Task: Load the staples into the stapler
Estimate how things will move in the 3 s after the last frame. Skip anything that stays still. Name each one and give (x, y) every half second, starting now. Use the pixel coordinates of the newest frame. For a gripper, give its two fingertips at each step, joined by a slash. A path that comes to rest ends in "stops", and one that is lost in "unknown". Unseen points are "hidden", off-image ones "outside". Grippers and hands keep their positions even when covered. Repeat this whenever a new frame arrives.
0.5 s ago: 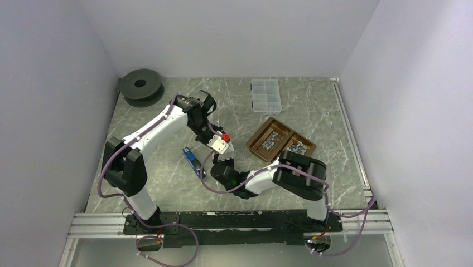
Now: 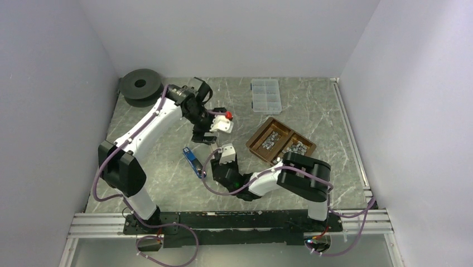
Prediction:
robot's left gripper: (217, 127)/(211, 144) (189, 111)/(197, 129) (163, 136)/(179, 146) (164, 136)/(181, 143) (156, 131)/(174, 135) stops
robot's right gripper: (214, 166)/(225, 163) (212, 161)/(233, 155) (302, 125)/(322, 137) (323, 138)/(341, 151) (311, 131)/(331, 140) (307, 129)/(327, 135) (307, 129)/(327, 135)

